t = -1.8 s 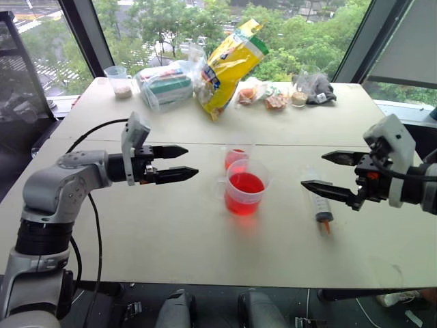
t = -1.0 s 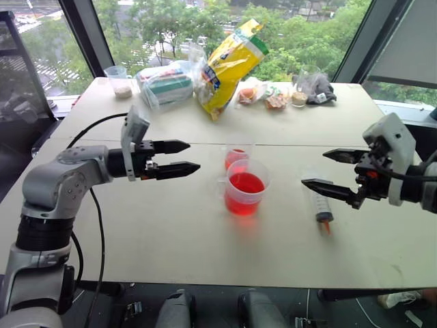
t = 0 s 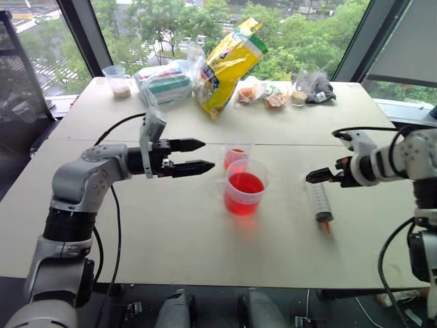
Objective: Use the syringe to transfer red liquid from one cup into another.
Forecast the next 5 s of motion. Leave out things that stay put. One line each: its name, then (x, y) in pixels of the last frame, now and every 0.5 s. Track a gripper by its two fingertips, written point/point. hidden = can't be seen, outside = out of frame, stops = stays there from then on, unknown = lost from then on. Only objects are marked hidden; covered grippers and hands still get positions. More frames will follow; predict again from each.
clear syringe with orange tip: (319, 199) (316, 198) (311, 161) (277, 138) (259, 141) (255, 151) (250, 161) (248, 164) (251, 162) (252, 159) (257, 128)
left gripper: (215, 165)/(206, 144) (212, 174)/(204, 150) (210, 182)/(204, 157) (212, 174)/(207, 149) (220, 168)/(215, 144) (238, 164)/(234, 139) (256, 160)/(252, 134) (262, 145)/(260, 137) (266, 136)/(264, 133) (267, 131)/(265, 128) (243, 131)/(239, 123)
right gripper: (305, 179)/(324, 174) (298, 190)/(313, 179) (295, 155)/(309, 148) (261, 134)/(280, 125) (244, 139)/(264, 129) (241, 150)/(260, 140) (238, 162)/(257, 150) (235, 162)/(256, 152) (237, 161)/(258, 152) (237, 162)/(258, 154) (240, 134)/(262, 125)

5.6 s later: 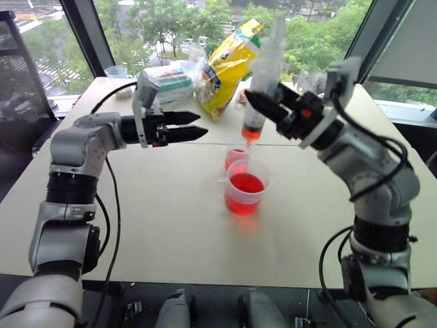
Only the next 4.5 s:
clear syringe with orange tip: (265, 81) (246, 97) (242, 106) (243, 112) (242, 116) (241, 120) (240, 124) (240, 111) (263, 74) (305, 153)
left gripper: (208, 131)/(201, 116) (226, 104)/(217, 88) (249, 90)/(238, 75) (262, 85)/(250, 74) (260, 86)/(251, 79) (255, 89)/(249, 84) (251, 92)/(247, 90) (234, 91)/(223, 83) (215, 134)/(202, 119) (218, 156)/(205, 138)
right gripper: (244, 90)/(269, 81) (233, 99)/(251, 94) (230, 107)/(247, 102) (231, 112)/(248, 106) (230, 115)/(247, 109) (229, 117)/(247, 111) (229, 118)/(246, 113) (227, 108)/(246, 103) (251, 70)/(269, 65) (291, 147)/(306, 139)

